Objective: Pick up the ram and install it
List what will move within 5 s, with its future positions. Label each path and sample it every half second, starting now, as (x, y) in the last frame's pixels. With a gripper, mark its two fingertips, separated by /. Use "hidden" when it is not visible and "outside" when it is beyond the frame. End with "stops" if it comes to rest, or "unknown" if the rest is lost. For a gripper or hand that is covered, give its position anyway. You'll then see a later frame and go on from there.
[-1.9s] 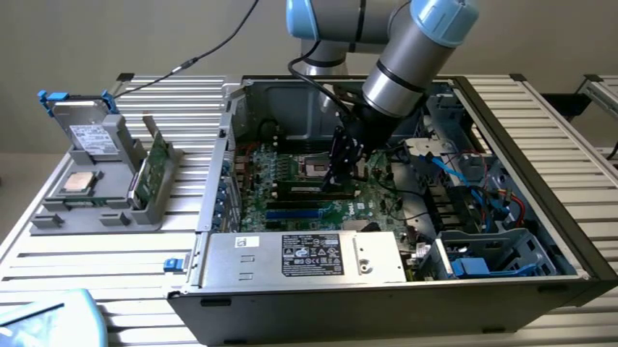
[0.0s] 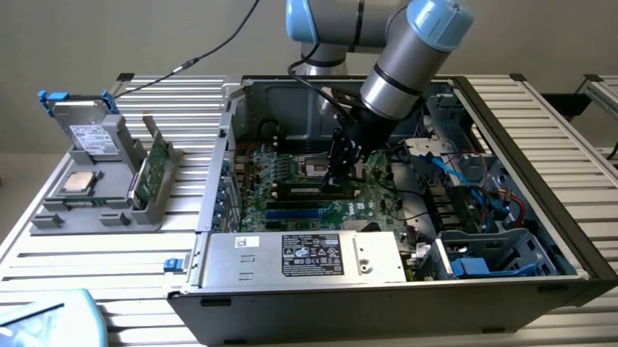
gripper: (326, 188)/(326, 189) (326, 188)/(326, 189) (325, 184)/(327, 194) (324, 180)/(328, 196) (320, 175)/(324, 194) (317, 173)/(321, 192) (320, 173)/(325, 192) (320, 170)/(324, 189) (321, 169)/(325, 188) stops

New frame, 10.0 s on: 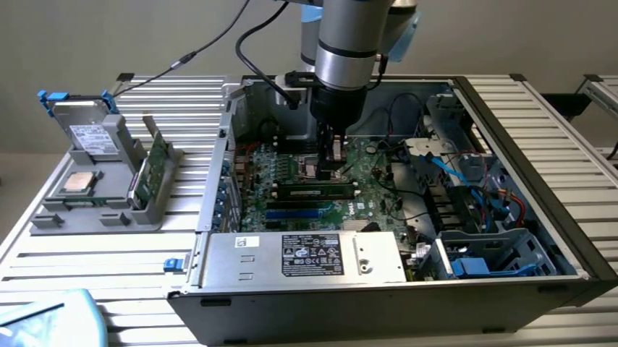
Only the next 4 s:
gripper: (322, 177)/(322, 177) (323, 176)/(323, 177) (334, 176)/(334, 176) (338, 177)/(338, 177) (337, 180)/(337, 180) stops

